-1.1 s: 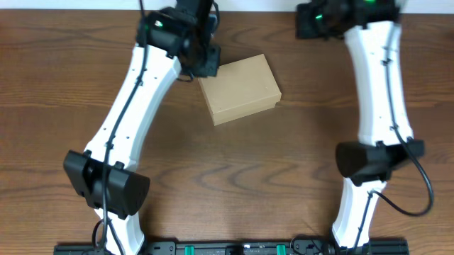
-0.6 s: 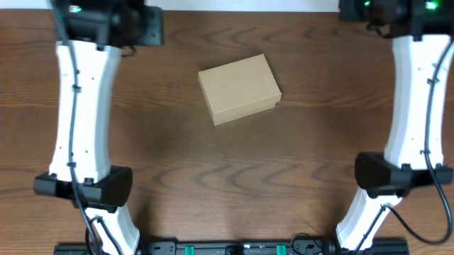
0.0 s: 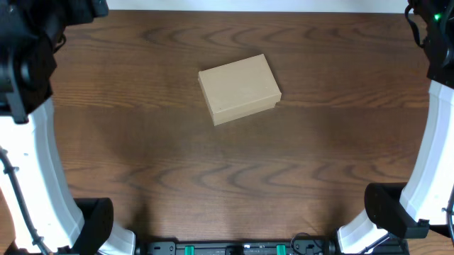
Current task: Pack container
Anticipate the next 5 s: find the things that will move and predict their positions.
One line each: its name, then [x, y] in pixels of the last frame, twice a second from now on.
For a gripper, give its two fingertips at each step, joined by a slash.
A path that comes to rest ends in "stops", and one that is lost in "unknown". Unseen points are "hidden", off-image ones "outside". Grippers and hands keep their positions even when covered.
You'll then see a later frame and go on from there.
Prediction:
robot's left gripper: outside [39, 13]/[95, 8] [40, 18]/[96, 14] stops
robot's right gripper: outside outside outside outside outside [349, 30]/[402, 26] [337, 106]/[383, 102] [323, 141]/[363, 138] [322, 146]/[361, 143] [318, 149]/[355, 147] [316, 151]/[353, 148]

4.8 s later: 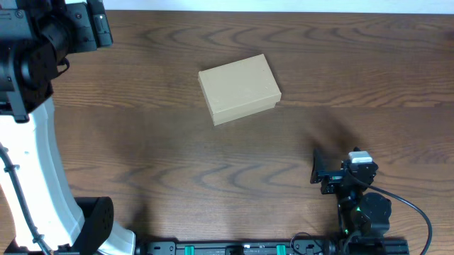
robot's left gripper: [40, 19]/[96, 14] [40, 19]/[96, 14] [39, 20]/[96, 15] [12, 17]/[75, 7] [48, 83]/[99, 74] [80, 134]/[122, 126] [87, 143]/[127, 135] [88, 143]/[127, 136] [96, 148]/[133, 141] stops

